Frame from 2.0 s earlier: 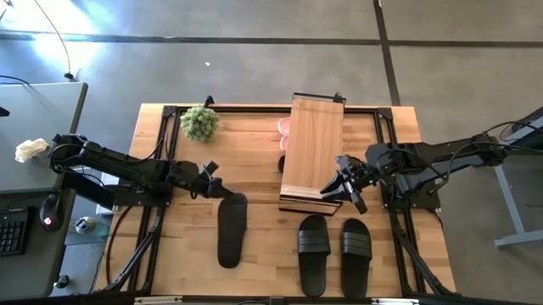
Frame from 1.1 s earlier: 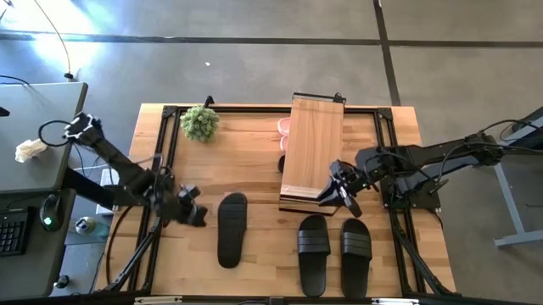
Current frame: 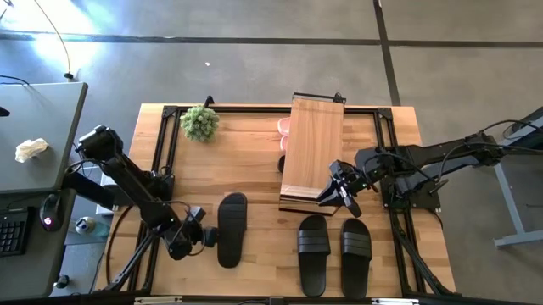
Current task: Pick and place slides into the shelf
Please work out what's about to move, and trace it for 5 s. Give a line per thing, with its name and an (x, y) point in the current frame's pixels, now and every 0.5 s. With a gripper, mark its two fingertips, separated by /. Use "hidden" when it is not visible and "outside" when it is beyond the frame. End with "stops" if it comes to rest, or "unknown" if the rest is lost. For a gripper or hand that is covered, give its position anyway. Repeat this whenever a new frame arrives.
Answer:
black slide sandal: (232, 230) (232, 230) (233, 230) (234, 229) (238, 224) (245, 219) (236, 195) (236, 183) (234, 184) (230, 186) (230, 194)
robot's left gripper: (211, 239)/(221, 241) (220, 237)/(226, 237) (219, 241)/(225, 242) (230, 243)/(236, 245) (234, 240)/(237, 241) (247, 235)/(248, 236) (237, 212)/(239, 215) (220, 193)/(222, 197) (210, 179)/(211, 182) (217, 184)/(217, 189) (221, 200)/(220, 208)

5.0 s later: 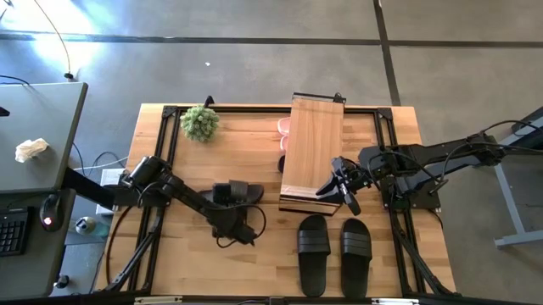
black slide sandal: (230, 194) (227, 205) (227, 205) (227, 205) (227, 205) (233, 204) (243, 199) (250, 196) (254, 192) (257, 189) (257, 189)
robot's left gripper: (221, 200)/(220, 208) (217, 214)/(217, 226) (211, 216)/(216, 228) (198, 213)/(202, 214) (216, 214)/(216, 214) (232, 205)/(232, 205) (246, 190)/(246, 190) (252, 190)/(252, 190) (261, 178)/(261, 178) (259, 177)/(259, 177) (251, 182)/(251, 182)
robot's right gripper: (319, 200)/(317, 196) (319, 201)/(318, 196) (321, 203)/(319, 198) (322, 205)/(321, 201) (323, 205)/(321, 201) (322, 203)/(320, 199) (322, 203)/(320, 199) (322, 203)/(320, 199) (324, 205)/(323, 200) (334, 188)/(334, 184) (352, 187)/(352, 187)

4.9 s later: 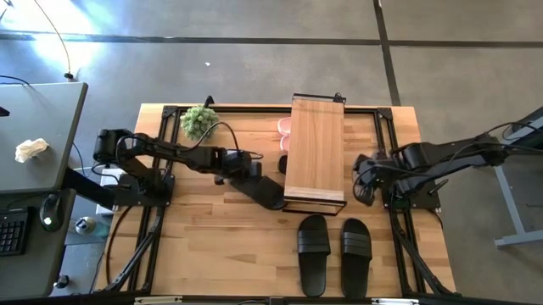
black slide sandal: (257, 189) (259, 190) (267, 191) (275, 192) (277, 191) (277, 191) (277, 191) (277, 191) (279, 191) (281, 191) (283, 191)
robot's left gripper: (251, 179)/(251, 179) (259, 191)/(259, 191) (264, 189)/(264, 189) (280, 189)/(280, 189) (277, 189)/(277, 189) (250, 183)/(250, 183) (236, 192)/(236, 192) (243, 193)/(243, 193) (247, 191)/(247, 191) (253, 192)/(253, 192) (260, 192)/(260, 192)
robot's right gripper: (357, 183)/(357, 183) (346, 194)/(346, 194) stops

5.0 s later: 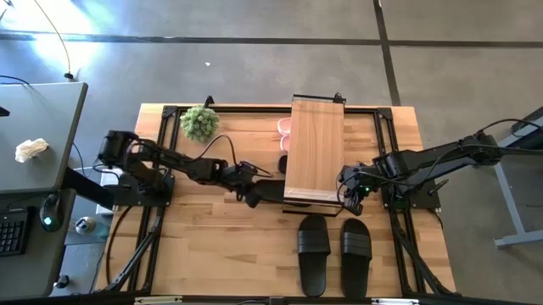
black slide sandal: (283, 191) (285, 191) (288, 192) (301, 192) (311, 193) stops
robot's left gripper: (260, 192)/(260, 192) (245, 191)/(245, 191) (254, 193)/(254, 193) (269, 193)/(269, 193) (275, 195)/(275, 195) (258, 195)/(258, 195) (258, 218)/(258, 218) (265, 227)/(265, 227) (266, 226)/(266, 226) (256, 242)/(256, 242) (256, 245)/(256, 245)
robot's right gripper: (343, 196)/(343, 196) (343, 196)/(343, 196) (343, 196)/(343, 196) (343, 197)/(343, 197) (343, 197)/(343, 197) (344, 196)/(344, 196) (358, 202)/(358, 202) (363, 227)/(363, 227) (373, 225)/(373, 225) (375, 245)/(375, 245) (372, 257)/(374, 253)

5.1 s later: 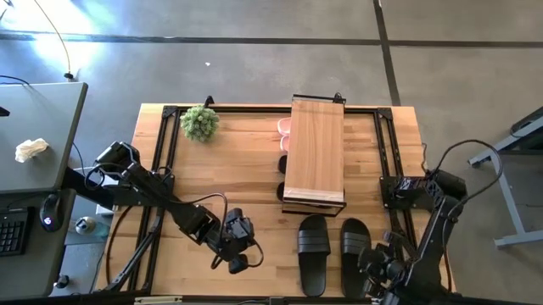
black slide sandal: (356, 258) (355, 258) (355, 258) (353, 271) (332, 288) (314, 255) (301, 173) (294, 129) (294, 121) (294, 113) (295, 108)
robot's left gripper: (256, 245)/(256, 245) (256, 243)/(256, 243) (257, 242)/(257, 242) (262, 244)/(262, 244) (275, 254)/(275, 254) (278, 240)/(278, 240) (259, 211)/(259, 211) (269, 177)/(270, 180) (283, 154)/(291, 163) (289, 144)/(296, 152) (285, 138)/(292, 143)
robot's right gripper: (369, 258)/(373, 251) (365, 261)/(368, 249) (357, 252)/(360, 244) (361, 253)/(361, 252) (347, 287)/(347, 287) (327, 239)/(327, 239) (309, 155)/(309, 155) (318, 98)/(318, 98) (321, 91)/(321, 91) (314, 96)/(314, 96) (313, 96)/(313, 96)

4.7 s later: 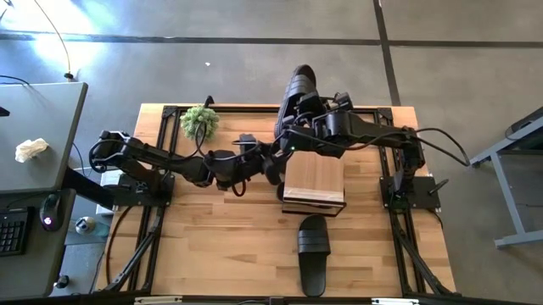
black slide sandal: (294, 109) (295, 107) (296, 104) (296, 103) (300, 106) (304, 120) (307, 141) (313, 152) stops
robot's left gripper: (288, 142)/(295, 149) (281, 134)/(288, 138) (280, 130)/(285, 132) (278, 130)/(281, 131) (276, 127)/(279, 128) (288, 137)/(290, 138) (277, 142)/(278, 141) (283, 148)/(283, 148) (287, 153)/(288, 152) (283, 155)/(285, 154) (280, 152)/(285, 150)
robot's right gripper: (314, 96)/(314, 96) (313, 97)/(313, 97) (312, 98)/(312, 98) (310, 104)/(312, 102) (305, 121)/(310, 112) (345, 131)/(350, 122) (369, 139)/(372, 131) (369, 158)/(372, 152) (363, 171)/(365, 166) stops

